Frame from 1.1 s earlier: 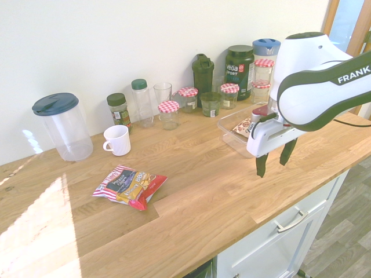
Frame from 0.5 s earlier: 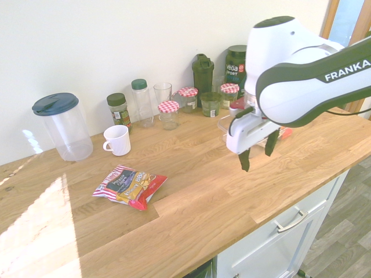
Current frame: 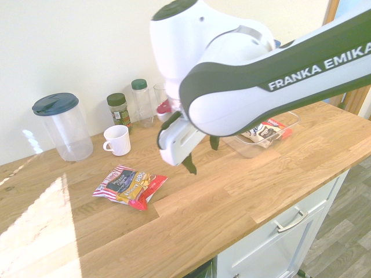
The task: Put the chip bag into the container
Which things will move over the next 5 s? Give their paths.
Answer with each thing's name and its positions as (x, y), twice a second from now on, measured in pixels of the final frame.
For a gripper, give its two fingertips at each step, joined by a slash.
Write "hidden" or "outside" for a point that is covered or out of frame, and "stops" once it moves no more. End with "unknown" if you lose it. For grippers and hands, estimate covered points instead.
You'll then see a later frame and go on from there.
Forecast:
red striped potato chip bag: (130, 187) (130, 187) hidden hidden hidden (130, 187) (139, 179) (158, 161) (188, 143) (239, 129) (266, 125)
robot gripper: (195, 174)/(215, 150) (152, 206)/(166, 176) (149, 208)/(162, 177) (149, 207)/(161, 176) (150, 206)/(161, 176) (152, 201)/(160, 182) (163, 185)/(166, 179) (185, 159)/(188, 155) (217, 137)/(219, 134) (269, 124)/(271, 122) (296, 121)/(298, 119)

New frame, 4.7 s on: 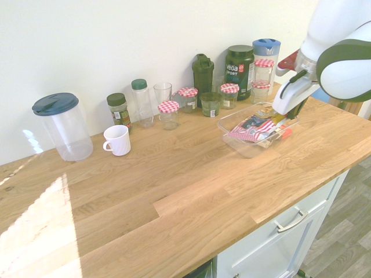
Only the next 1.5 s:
red striped potato chip bag: (259, 125) (273, 126) (268, 125) (262, 125)
robot gripper: (289, 119)/(291, 117) (302, 123)/(305, 121) (297, 124)/(300, 122) (291, 125)/(293, 123)

